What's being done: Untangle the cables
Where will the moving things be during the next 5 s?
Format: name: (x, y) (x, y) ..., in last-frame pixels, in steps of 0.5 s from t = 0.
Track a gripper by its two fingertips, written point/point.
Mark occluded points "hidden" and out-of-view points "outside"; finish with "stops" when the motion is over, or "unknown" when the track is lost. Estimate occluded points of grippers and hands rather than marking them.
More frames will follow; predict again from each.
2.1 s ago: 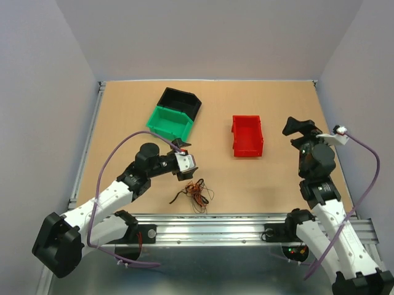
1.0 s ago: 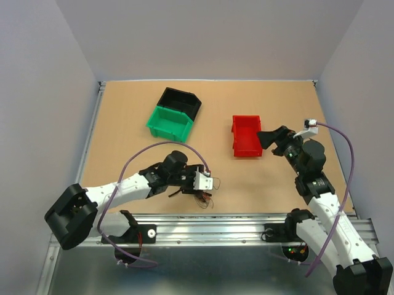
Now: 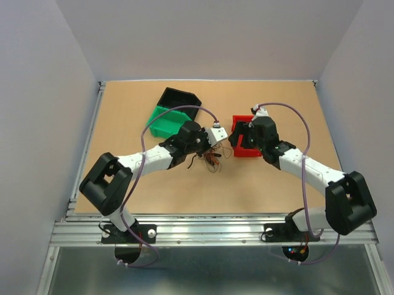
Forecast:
red bin: (247, 136) (247, 136) (267, 130) stops
flat black cable: (207, 157) (206, 150) (212, 140) (210, 142) (206, 142) (207, 139) (207, 133) (201, 137) (200, 138) (227, 130) (256, 122)
thin brown cables: (215, 157) (215, 149) (220, 135) (216, 137) (213, 137) (214, 134) (218, 130) (209, 133) (208, 135) (233, 127) (261, 118)
thin orange cable: (211, 157) (210, 148) (215, 136) (211, 139) (209, 138) (209, 136) (208, 133) (202, 135) (201, 135) (206, 130) (211, 125)
thin orange cable: (212, 159) (212, 150) (217, 137) (213, 139) (210, 139) (213, 137) (217, 134) (207, 136) (205, 137) (228, 131) (254, 125)
short thin orange cable: (213, 160) (212, 151) (217, 138) (214, 140) (211, 140) (213, 137) (218, 135) (208, 137) (206, 138) (229, 132) (255, 125)
robot's left gripper: (212, 143)/(212, 143) (209, 137)/(209, 137) (216, 131)/(216, 131) (213, 135)/(213, 135) (208, 133)/(208, 133) (202, 130)/(202, 130) (197, 121)/(197, 121) (203, 125)/(203, 125) (204, 127)/(204, 127) (201, 126)/(201, 126) (184, 113)/(184, 113)
robot's right gripper: (230, 137)/(245, 138) (235, 133)/(241, 134) (243, 123)/(259, 126) (221, 135)/(235, 134) (216, 141)/(229, 140) (225, 136)/(225, 136) (244, 126)/(244, 126) (219, 140)/(232, 139) (206, 134)/(217, 130) (208, 136)/(208, 136) (264, 105)/(264, 105)

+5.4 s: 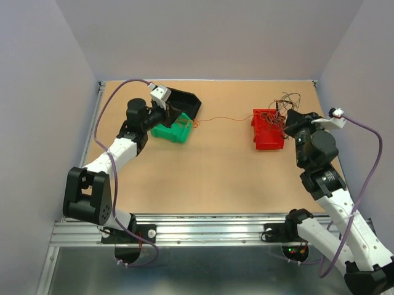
flat black cable: (281, 115) (241, 120) (241, 124) (245, 123) (245, 122) (244, 120) (252, 116) (272, 115) (281, 120) (244, 127) (228, 136)
thin brown cables: (284, 110) (250, 119) (248, 119) (254, 117) (252, 116) (251, 115) (260, 111) (268, 113) (283, 116) (246, 128) (236, 132)
thin orange cable: (215, 120) (212, 139) (241, 152) (227, 154) (226, 155) (225, 156) (220, 150) (194, 106) (127, 104) (139, 94) (163, 107)
thin orange cable: (275, 119) (247, 127) (247, 129) (252, 127) (251, 127) (249, 126) (253, 122) (264, 120) (277, 127) (245, 135) (235, 140)
short thin orange cable: (276, 120) (247, 128) (248, 130) (253, 128) (251, 127) (250, 127) (254, 122) (265, 120) (278, 127) (246, 136) (236, 141)
robot's left gripper: (182, 112)/(182, 112) (199, 121)/(207, 133) (205, 126)/(212, 142) (220, 140)/(226, 156) (227, 136)/(234, 151) (235, 135)/(240, 145) (235, 135)/(235, 135) (183, 90)/(183, 90) (125, 75)/(125, 75) (143, 71)/(143, 71) (167, 90)/(167, 90)
robot's right gripper: (290, 109)/(290, 109) (262, 114)/(262, 114) (257, 115)/(257, 115) (264, 112)/(264, 112) (264, 111)/(264, 111) (261, 111)/(261, 111) (274, 106)/(274, 106) (284, 113)/(284, 113) (290, 113)/(290, 113) (254, 118)/(254, 118) (240, 123)/(240, 123)

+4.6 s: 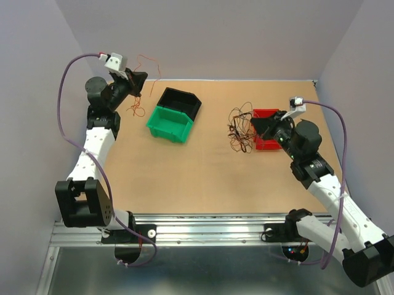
flat black cable: (239, 128) (226, 138) (226, 136) (225, 138) (225, 138) (224, 137) (224, 137) (223, 137) (223, 137) (221, 138) (215, 142)
thin brown cables: (241, 129) (235, 133) (233, 133) (233, 133) (233, 133) (232, 133) (232, 133) (231, 133) (231, 133) (229, 135) (223, 139)
thin orange cable: (141, 92) (166, 109) (167, 117) (170, 119) stops
thin orange cable: (241, 136) (234, 140) (234, 142) (233, 141) (233, 141) (233, 141) (233, 141) (232, 141) (232, 141) (229, 143) (223, 147)
short thin orange cable: (241, 137) (236, 142) (235, 144) (235, 143) (235, 143) (234, 143) (234, 143) (233, 143) (233, 143) (231, 144) (225, 148)
robot's left gripper: (147, 73)/(147, 73) (168, 93)/(168, 93) (169, 103)/(169, 103) (173, 101)/(173, 101) (171, 107)/(171, 107) (163, 120)/(163, 124) (159, 110)/(161, 124) (160, 91)/(171, 109) (164, 91)/(182, 106) (199, 118)/(210, 134) (212, 127)/(212, 127)
robot's right gripper: (250, 119)/(250, 119) (240, 123)/(240, 123) (238, 124)/(238, 124) (237, 124)/(237, 124) (237, 124)/(237, 124) (237, 124)/(237, 124) (236, 124)/(236, 124) (235, 124)/(235, 124) (235, 124)/(235, 124) (231, 125)/(231, 125) (226, 129)/(226, 129)

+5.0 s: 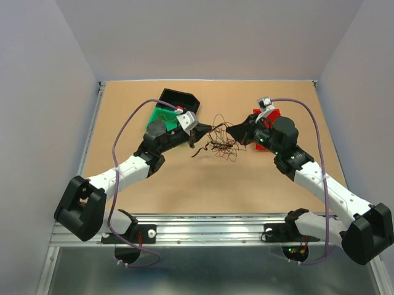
flat black cable: (215, 142) (207, 144) (207, 144) (203, 143) (206, 142) (209, 143) (208, 149) stops
thin brown cables: (223, 139) (197, 137) (206, 136) (207, 117) (198, 99) (182, 91) (165, 131) (197, 125) (198, 119) (199, 116) (194, 106)
thin orange cable: (223, 147) (193, 153) (204, 151) (200, 133) (196, 109) (186, 105) (165, 164) (195, 143) (196, 138) (192, 133) (187, 122)
short thin orange cable: (225, 148) (194, 155) (206, 154) (200, 140) (202, 120) (202, 113) (176, 160) (197, 149) (196, 146) (196, 145) (195, 141)
robot's left gripper: (211, 127)/(212, 127) (200, 118)/(200, 118) (205, 111)/(205, 111) (213, 80)/(213, 80) (202, 56)/(202, 56) (165, 48)/(165, 48) (172, 74)/(172, 74) (185, 82)/(185, 82) (192, 79)/(192, 79) (192, 75)/(192, 75) (193, 62)/(193, 62)
robot's right gripper: (226, 129)/(226, 129) (237, 123)/(238, 123) (215, 133)/(226, 130) (194, 148)/(201, 140) (203, 132)/(203, 132) (213, 115)/(214, 116) (214, 130)/(224, 130) (192, 151)/(200, 141) (186, 162)/(193, 149) (189, 151)/(199, 139) (186, 156)/(195, 146)

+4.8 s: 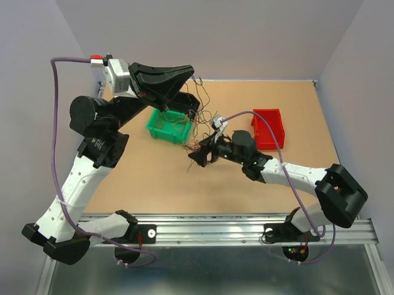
thin brown cables: (199, 116) (186, 91) (151, 80) (154, 82) (130, 128) (128, 135) (142, 145) (161, 158) (158, 162) (160, 158) (161, 154)
thin orange cable: (188, 131) (184, 108) (170, 102) (179, 99) (169, 127) (160, 137) (166, 158) (178, 183) (162, 193) (169, 182) (172, 178)
short thin orange cable: (196, 144) (195, 137) (197, 128) (219, 123) (226, 126) (225, 131) stops
robot's left gripper: (192, 67)/(192, 67) (180, 48)/(180, 48) (86, 0)/(86, 0) (106, 41)/(106, 41) (80, 73)/(80, 73) (74, 77)/(74, 77) (144, 96)/(144, 96) (152, 105)/(152, 105) stops
robot's right gripper: (188, 155)/(197, 144) (185, 155)/(188, 152) (189, 133)/(189, 133) (223, 131)/(225, 131) (234, 130)/(234, 130) (223, 131)/(230, 133) (184, 157)/(194, 145) (171, 175)/(178, 159) (162, 188)/(167, 171) (162, 183)/(167, 170) (168, 164)/(168, 164)

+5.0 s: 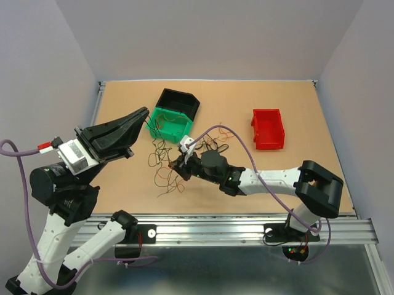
thin brown cables: (161, 154) (143, 150) (121, 151) (128, 151) (154, 151) (150, 154) (147, 157) stops
thin orange cable: (172, 178) (175, 164) (197, 143) (204, 118) (192, 96) (188, 81) (180, 81) (168, 101) (160, 108) (161, 107) (166, 112)
robot's left gripper: (150, 106)/(150, 106) (99, 97)/(99, 97) (39, 103)/(39, 103) (117, 112)/(117, 112) (125, 121)/(125, 121) (122, 125)/(122, 125) stops
robot's right gripper: (168, 164)/(168, 164) (183, 146)/(183, 146) (221, 132)/(221, 132) (211, 106)/(211, 106) (196, 82)/(196, 82) (188, 53)/(188, 53) (181, 60)/(181, 60) (168, 90)/(168, 90) (157, 96)/(157, 96) (161, 94)/(161, 94) (172, 99)/(172, 99)

